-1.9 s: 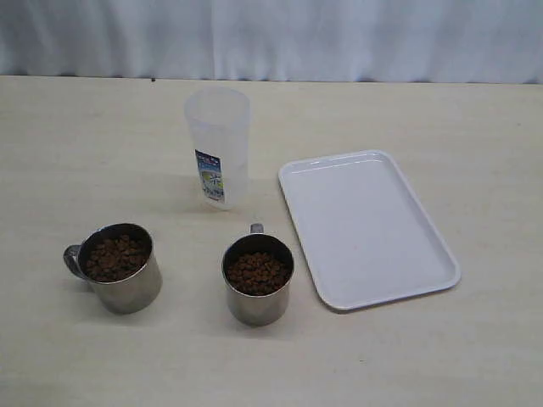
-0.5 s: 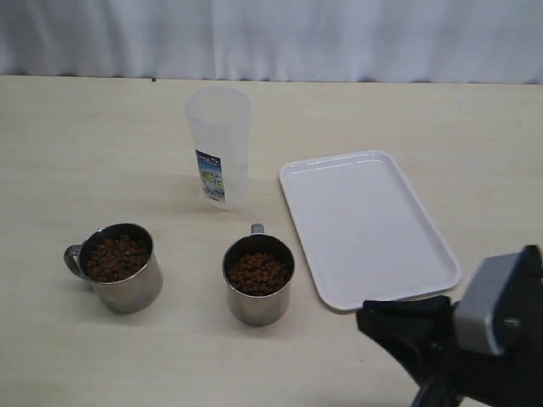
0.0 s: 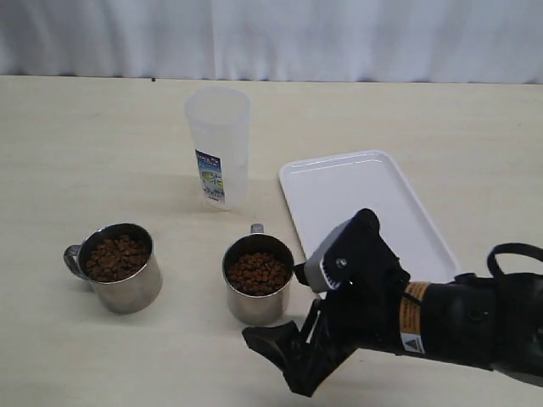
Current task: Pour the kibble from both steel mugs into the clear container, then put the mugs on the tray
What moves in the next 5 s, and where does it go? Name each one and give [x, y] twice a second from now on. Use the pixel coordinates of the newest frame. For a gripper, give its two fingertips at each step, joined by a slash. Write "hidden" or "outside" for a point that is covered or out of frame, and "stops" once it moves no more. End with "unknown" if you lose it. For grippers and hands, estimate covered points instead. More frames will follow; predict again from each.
steel mug: [258, 278] [238, 274] [238, 274] [256, 247] [267, 236] [271, 231] [271, 225] [272, 219] stops
robot's right gripper: [263, 328]/[299, 281] [236, 302]/[271, 260] [231, 293]/[265, 253] [257, 268]/[291, 233] [279, 252]/[306, 214] [280, 252]/[297, 206] [282, 238]/[298, 203] [282, 231]/[300, 198] [279, 237]/[298, 196] [273, 236]/[291, 195] [268, 234]/[287, 194]

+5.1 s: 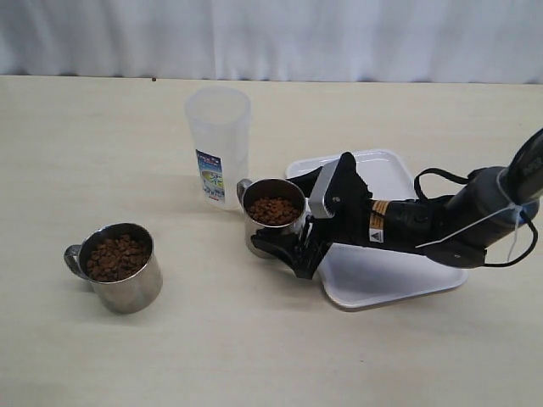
steel mug: [272, 218] [273, 215] [311, 191] [351, 195] [395, 202] [389, 203] [353, 195] [321, 188] [307, 182] [290, 178] [287, 131]
robot's right gripper: [268, 233]/[287, 194] [268, 232]/[283, 197] [299, 204]/[324, 171] [329, 208]/[361, 173] [373, 206]/[416, 178] [357, 203]/[400, 173] [331, 195]/[377, 160] [308, 196]/[350, 161] [293, 182]/[333, 146] [284, 189]/[314, 147] [280, 167]/[310, 125]

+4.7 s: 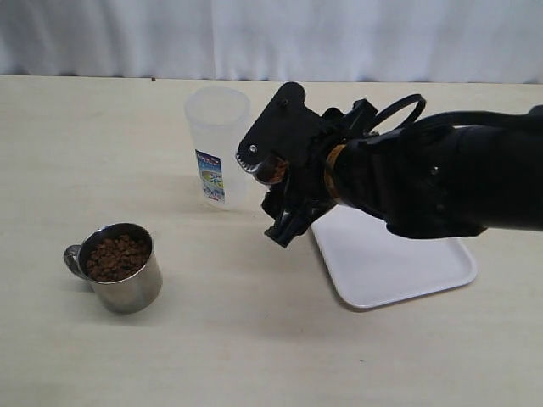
steel mug: [283, 176] [289, 101] [277, 79] [260, 71] [252, 69] [249, 63] [249, 54] [247, 49] [242, 47] [239, 46] [238, 44]
robot's right gripper: [284, 187]/[312, 146] [280, 120]/[313, 80] [258, 67]/[287, 23] [259, 72]/[279, 24] [257, 76]/[269, 26] [254, 81]/[257, 29] [254, 72]/[251, 19] [257, 72]/[248, 19] [250, 71]/[238, 20] [248, 74]/[224, 28] [254, 70]/[229, 25]

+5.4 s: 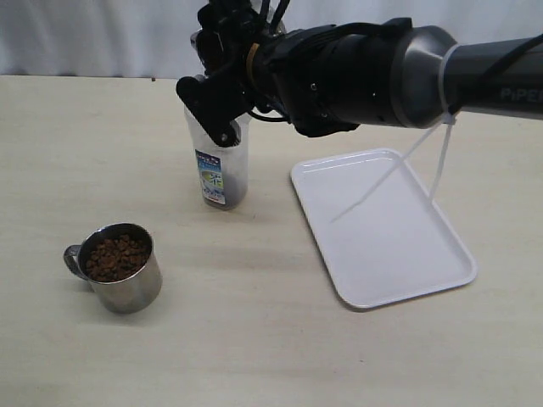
robot's right gripper: [257, 68]/[228, 26] [261, 65]/[229, 26] [259, 63]/[224, 26] [262, 58]/[227, 20] [253, 58]/[213, 24] [256, 53]/[210, 29] [251, 53]/[202, 30] [259, 57]/[209, 35] [258, 57]/[210, 32] [260, 44]/[213, 16] [264, 54]/[217, 29]

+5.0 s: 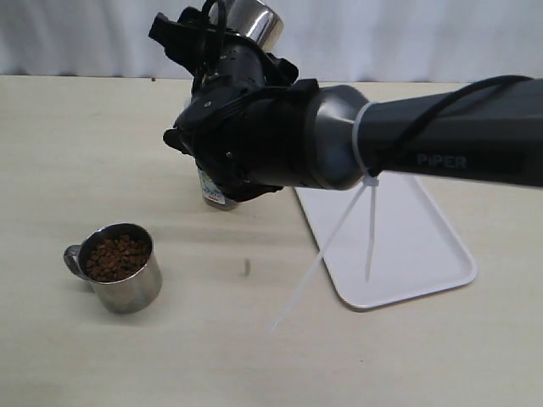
steel mug: [240, 44] [242, 39] [262, 54] [298, 129] [303, 209] [260, 243] [252, 251] stops
robot's right gripper: [264, 54]/[217, 29] [261, 53]/[217, 22] [256, 60]/[261, 0] [284, 158]/[303, 106] [301, 277]/[302, 225] [258, 274]/[260, 229] [255, 275]/[259, 226] [284, 166]/[301, 148] [504, 190]/[509, 188] outside outside

